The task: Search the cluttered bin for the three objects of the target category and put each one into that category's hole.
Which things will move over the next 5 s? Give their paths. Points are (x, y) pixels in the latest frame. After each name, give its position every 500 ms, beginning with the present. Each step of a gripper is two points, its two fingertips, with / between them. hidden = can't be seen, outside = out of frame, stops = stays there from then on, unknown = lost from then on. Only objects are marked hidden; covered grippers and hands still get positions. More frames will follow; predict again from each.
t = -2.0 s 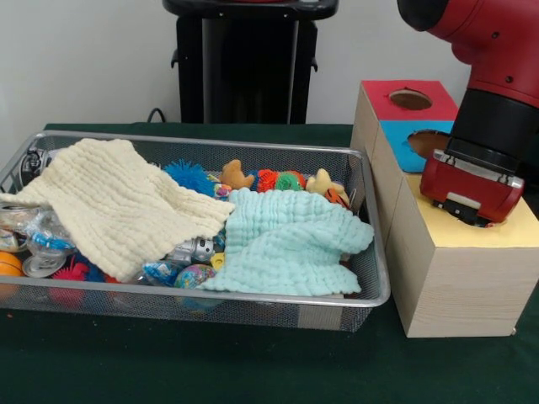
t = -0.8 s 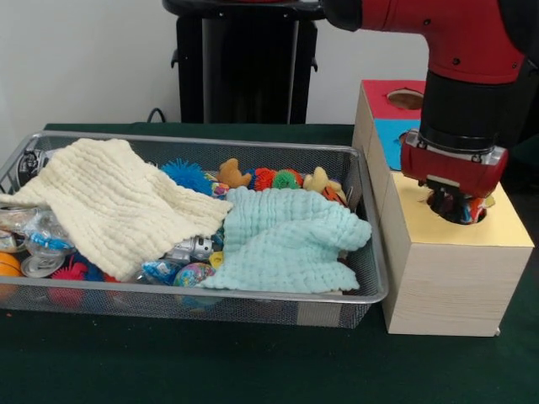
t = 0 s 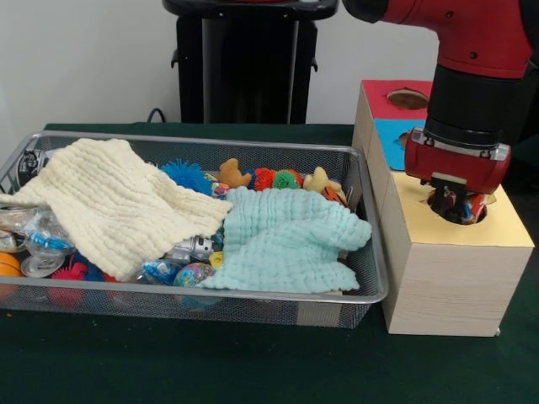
crumpled polka-dot paper napkin: (462, 209) (460, 200) (461, 187) (489, 189) stops
gripper: (434, 237)/(434, 237) (440, 226)/(440, 226) (451, 207)/(451, 207) (461, 212)/(423, 202) (467, 204)/(425, 194) (471, 153)/(449, 148) (474, 130)/(474, 130) (485, 137)/(485, 137) (496, 159)/(496, 159) (460, 184)/(460, 184) (410, 201)/(410, 201)

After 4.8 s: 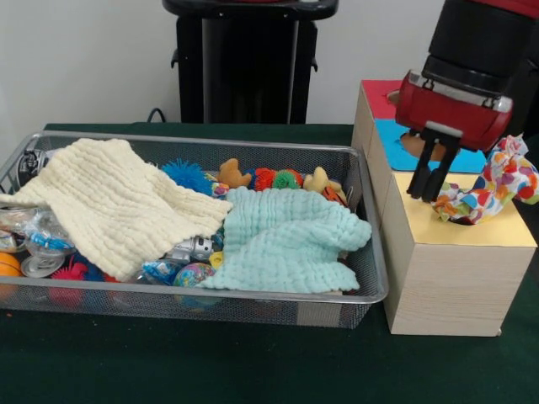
crumpled polka-dot paper napkin: (489, 186) (489, 186) (489, 186) (489, 186) (489, 186) (486, 195) (486, 194) (486, 194) (486, 196) (481, 201) (451, 215)
gripper: (418, 196)/(418, 196) (398, 202)/(398, 202) (400, 164)/(400, 164) (447, 131)/(447, 131) (473, 134)/(473, 134) (482, 170)/(482, 170) (470, 183)/(470, 183) (466, 192)/(466, 192) (474, 192)/(474, 192) (464, 200)/(464, 200) (402, 230)/(402, 230)

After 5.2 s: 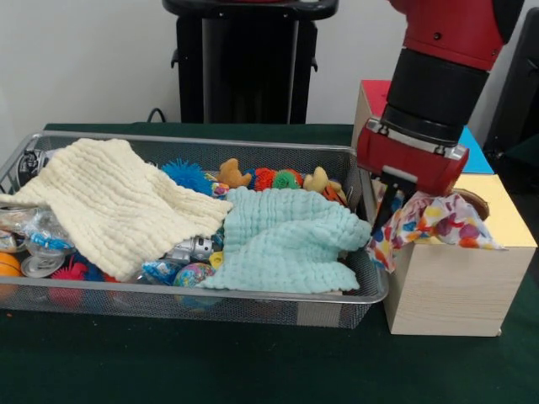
crumpled polka-dot paper napkin: (429, 226) (424, 226) (424, 235) (401, 236) (359, 270) (334, 302) (334, 312) (336, 323) stops
gripper: (376, 240)/(376, 240) (378, 244)/(378, 244) (404, 191)/(404, 191) (435, 136)/(435, 136) (446, 136)/(446, 136) (459, 129)/(459, 129) (474, 120)/(474, 120) (456, 135)/(456, 135) (375, 146)/(374, 146) (426, 186)/(358, 166) (436, 195)/(369, 174)

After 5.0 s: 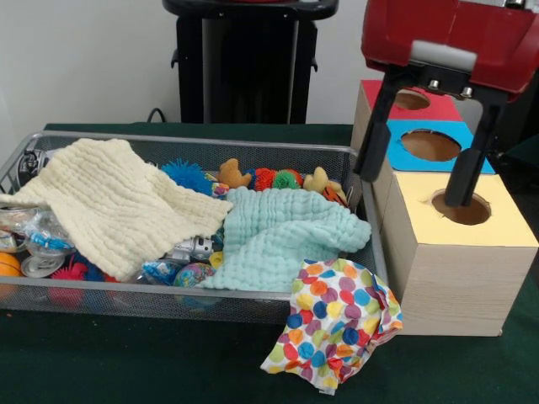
gripper: (436, 194)/(369, 174) (428, 211)/(365, 189) (386, 229)/(325, 208) (360, 252)/(300, 232) (366, 281)/(314, 263) (367, 306)/(317, 289) (353, 312)/(308, 295) (343, 316)/(300, 298) (330, 317)/(287, 299) (314, 316)/(273, 298) (306, 322)/(269, 305)

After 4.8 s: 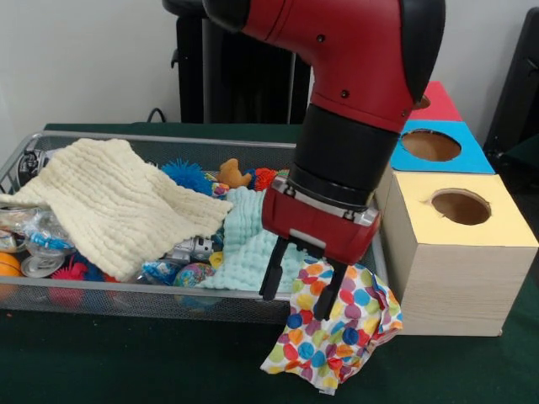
crumpled polka-dot paper napkin: (336, 323) (336, 323) (336, 323) (336, 323) (336, 323) (336, 323) (334, 324) (326, 325) (318, 331) (316, 339) (320, 328)
gripper: (306, 316)/(267, 299) (306, 327)/(270, 312) (286, 311)/(254, 298) (296, 288)/(263, 278) (412, 283)/(371, 276) (471, 287)/(430, 283) (397, 303)/(358, 293) (329, 318)/(293, 305) (323, 338)/(288, 324) (304, 341)/(304, 341) (308, 339)/(308, 339)

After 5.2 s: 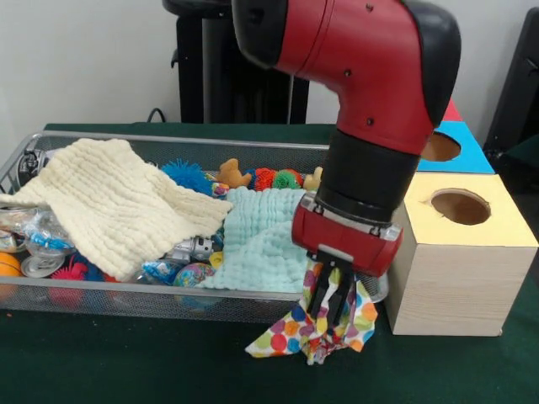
crumpled polka-dot paper napkin: (323, 319) (345, 261) (400, 167) (477, 86) (493, 88) (480, 115) (479, 134) (479, 141) (473, 154) (473, 177) (470, 193)
gripper: (314, 321)/(314, 321) (332, 262)/(332, 262) (381, 156)/(381, 156) (486, 61)/(486, 61) (492, 75)/(492, 75) (469, 111)/(469, 111) (471, 130)/(471, 130) (475, 133)/(475, 133) (464, 153)/(464, 153) (460, 183)/(460, 183) (458, 203)/(458, 203)

